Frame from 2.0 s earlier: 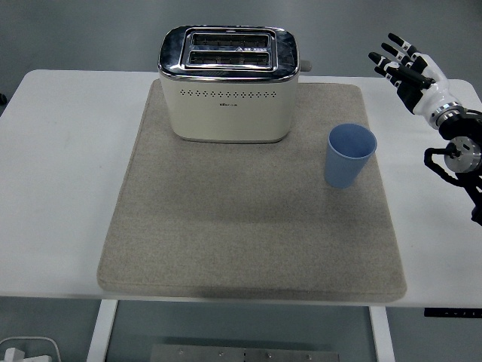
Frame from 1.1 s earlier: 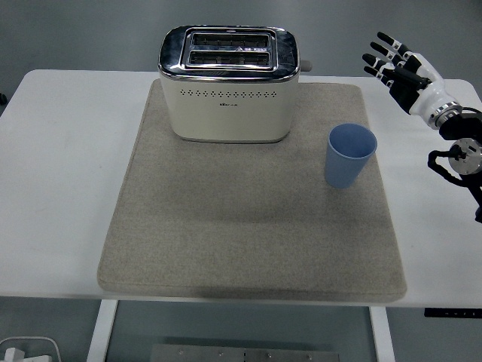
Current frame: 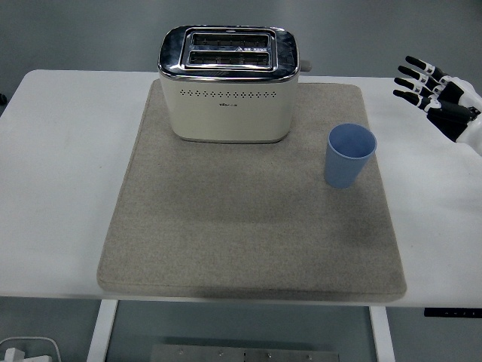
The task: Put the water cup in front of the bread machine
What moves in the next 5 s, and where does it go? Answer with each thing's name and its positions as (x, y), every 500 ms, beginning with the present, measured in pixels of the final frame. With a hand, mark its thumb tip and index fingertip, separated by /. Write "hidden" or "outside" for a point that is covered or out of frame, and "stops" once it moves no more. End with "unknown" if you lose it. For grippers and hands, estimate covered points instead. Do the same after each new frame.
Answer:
blue plastic cup: (349, 155) (349, 155) (349, 155) (349, 155) (349, 155) (349, 155) (348, 155) (344, 156) (330, 152) (293, 147) (250, 147)
black and white robot hand: (420, 104)/(407, 58) (397, 133)/(397, 90) (383, 157)/(379, 115) (368, 163)/(363, 120) (352, 168)/(349, 124) (345, 165)/(341, 121) (338, 163)/(335, 120) (334, 162)/(330, 122) (320, 158)/(313, 118) (284, 155)/(275, 113) (240, 158)/(230, 113)

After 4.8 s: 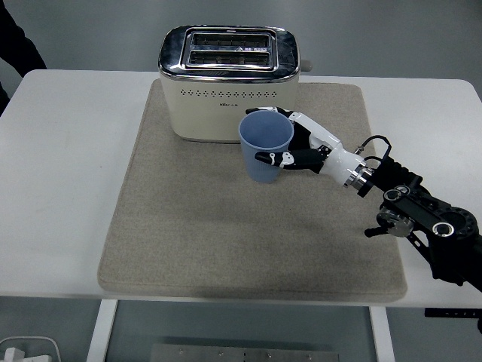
blue plastic cup: (265, 146) (231, 148) (226, 157) (230, 162) (234, 162) (233, 161) (233, 160) (234, 161) (240, 162) (244, 163) (245, 165)
black and white robot hand: (255, 156)/(246, 112) (220, 161)/(209, 115) (213, 171)/(206, 126) (215, 174)/(212, 131) (218, 173)/(217, 132) (218, 172)/(220, 126) (219, 171)/(222, 119) (219, 171)/(221, 119) (226, 170)/(228, 119) (240, 170)/(239, 120) (257, 171)/(254, 122)

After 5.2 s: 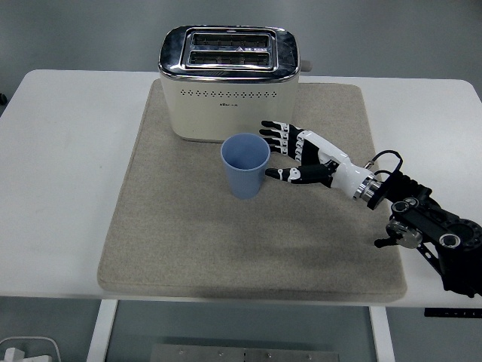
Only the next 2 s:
black and white robot hand: (265, 172)/(261, 123) (311, 155)/(308, 108) (345, 118)/(345, 77) (364, 102)/(349, 66) (368, 87)/(352, 64)

